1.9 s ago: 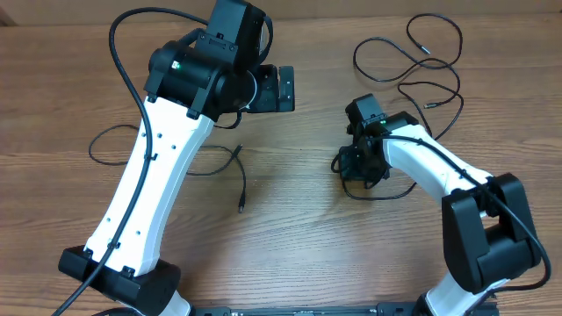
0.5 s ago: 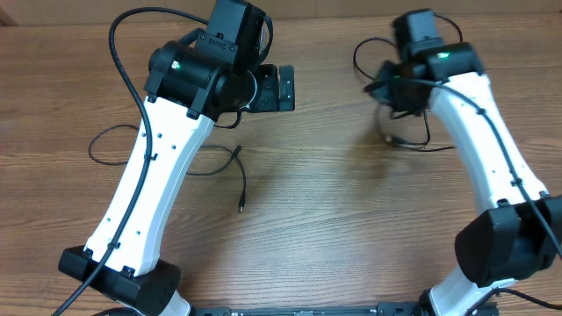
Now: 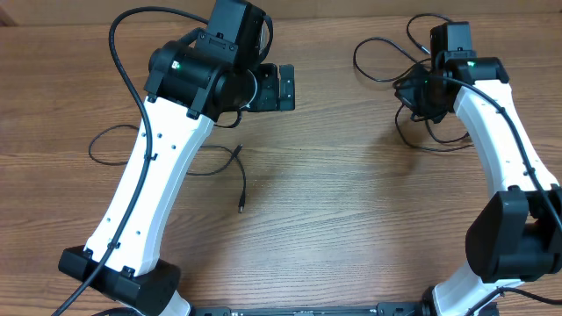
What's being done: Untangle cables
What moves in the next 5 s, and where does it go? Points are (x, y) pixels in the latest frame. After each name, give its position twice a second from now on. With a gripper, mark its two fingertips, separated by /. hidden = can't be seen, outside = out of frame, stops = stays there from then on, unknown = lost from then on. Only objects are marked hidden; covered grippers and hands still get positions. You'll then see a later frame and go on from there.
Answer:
robot's left gripper: (239, 97)/(289, 92) (239, 97)/(289, 92) (239, 97)/(289, 93) (238, 98)/(289, 94) (237, 102)/(287, 98) (179, 108)/(227, 89) (157, 114)/(206, 94) (116, 128)/(161, 100) (87, 147)/(127, 112) (96, 163)/(133, 129) (96, 162)/(133, 128)
robot's right gripper: (406, 102)/(406, 102) (384, 111)/(384, 111) (380, 86)/(384, 90) (369, 83)/(395, 102) (356, 91)/(390, 112) (332, 106)/(367, 122) (288, 127)/(326, 132) (273, 137)/(312, 138) (261, 140)/(299, 138) (259, 141)/(298, 138) (253, 138)/(289, 134)

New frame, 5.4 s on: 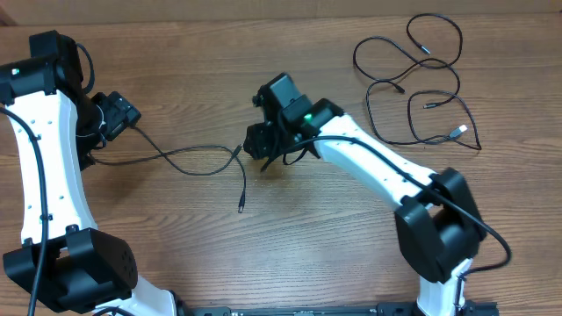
short black USB cable: (169, 160) (169, 160) (169, 160) (170, 159) (187, 155) (241, 140) (268, 133) (254, 138) (250, 144) (249, 147) (251, 154)
robot's right gripper: (248, 152)/(266, 147) (235, 174)/(249, 166) (233, 168)/(245, 161) (243, 169)/(243, 169) (259, 142)/(259, 142) (291, 100)/(291, 100) (285, 112)/(285, 112) (280, 118)/(280, 117) (273, 136)/(273, 136) (275, 143)/(275, 143) (274, 144)/(275, 144)

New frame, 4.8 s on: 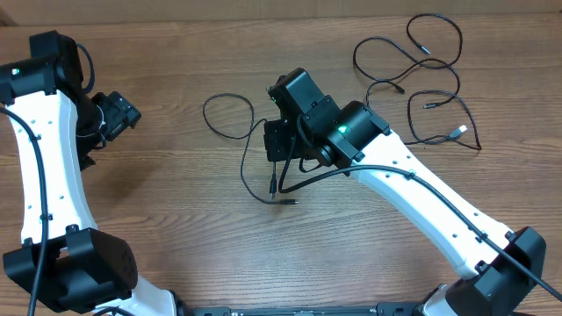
short black USB cable: (249, 147) (254, 165) (254, 165) (254, 165) (254, 165) (254, 165) (254, 165) (254, 165) (258, 166) (273, 171) (287, 176)
robot's left gripper: (96, 162)/(133, 128) (96, 162)/(133, 128) (96, 162)/(133, 128) (94, 153)/(130, 118) (135, 147)/(167, 112) (164, 130)/(201, 104) (177, 121)/(213, 98) (200, 132)/(221, 116) (218, 131)/(219, 131) (221, 138)/(221, 138) (276, 130)/(276, 130)
robot's right gripper: (275, 145)/(275, 145) (270, 140)/(272, 139) (259, 141)/(292, 135) (255, 143)/(299, 134) (253, 140)/(297, 132) (257, 131)/(302, 123) (278, 132)/(322, 127) (277, 134)/(321, 130) (276, 135)/(321, 130) (312, 111)/(355, 117) (340, 100)/(381, 113)

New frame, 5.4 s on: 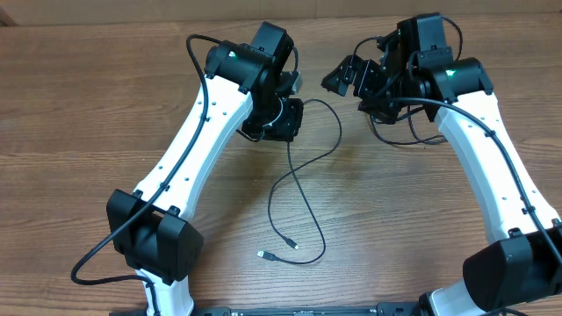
short black USB cable: (299, 180) (309, 176) (313, 173) (320, 174) (326, 173) (333, 172) (345, 166) (363, 153) (368, 152) (387, 169) (409, 183)
robot's left gripper: (291, 138)/(291, 138) (307, 132)/(307, 132) (312, 130)/(312, 130) (323, 136)/(323, 136) (331, 136)/(331, 136) (317, 137)/(340, 137) (280, 131)/(323, 126) (267, 129)/(310, 123) (258, 127)/(301, 120) (251, 127)/(294, 118) (251, 128)/(294, 119)
robot's right gripper: (326, 89)/(359, 106) (317, 87)/(344, 119) (320, 77)/(341, 117) (328, 74)/(340, 104) (337, 83)/(342, 96) (346, 91)/(346, 91) (384, 75)/(384, 75) (406, 72)/(406, 72) (367, 105)/(367, 105) (415, 139)/(415, 139) (472, 142)/(473, 143)

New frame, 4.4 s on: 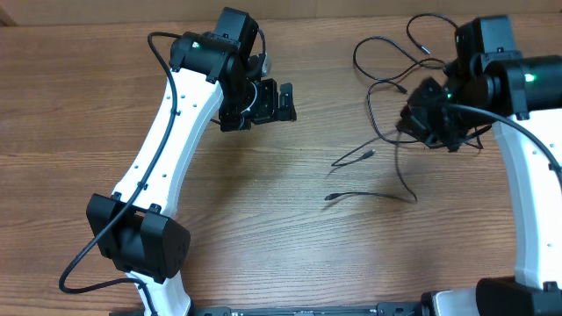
short black USB cable: (382, 165) (407, 183) (417, 183) (428, 195) (437, 205) (437, 205) (437, 205) (437, 205) (437, 205) (437, 203) (436, 192)
robot's right gripper: (402, 131)/(402, 131) (465, 146)/(466, 148) (479, 135)/(495, 147) (475, 134)/(517, 165) (464, 123)/(505, 157) (434, 125)/(470, 158) (412, 158)/(451, 185) (382, 195)/(410, 212) (375, 211)/(386, 218) (378, 210)/(378, 210) (375, 176)/(375, 176)

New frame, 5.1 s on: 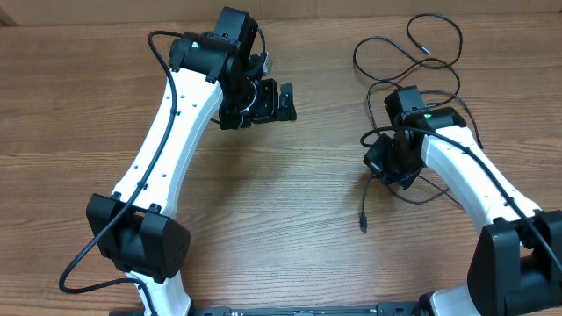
robot's left gripper: (252, 124)/(295, 117) (251, 128)/(294, 120) (257, 133)/(300, 126) (260, 136)/(314, 146) (237, 155)/(298, 164) (169, 149)/(234, 146) (148, 153)/(216, 151) (161, 129)/(226, 125) (145, 113)/(200, 98) (116, 129)/(170, 111) (98, 208)/(162, 197)
robot's right gripper: (376, 174)/(376, 174) (363, 153)/(393, 169) (367, 132)/(408, 151) (386, 139)/(430, 159) (390, 115)/(434, 135) (390, 118)/(434, 138) (385, 114)/(428, 134) (382, 125)/(425, 145) (380, 135)/(423, 155) stops

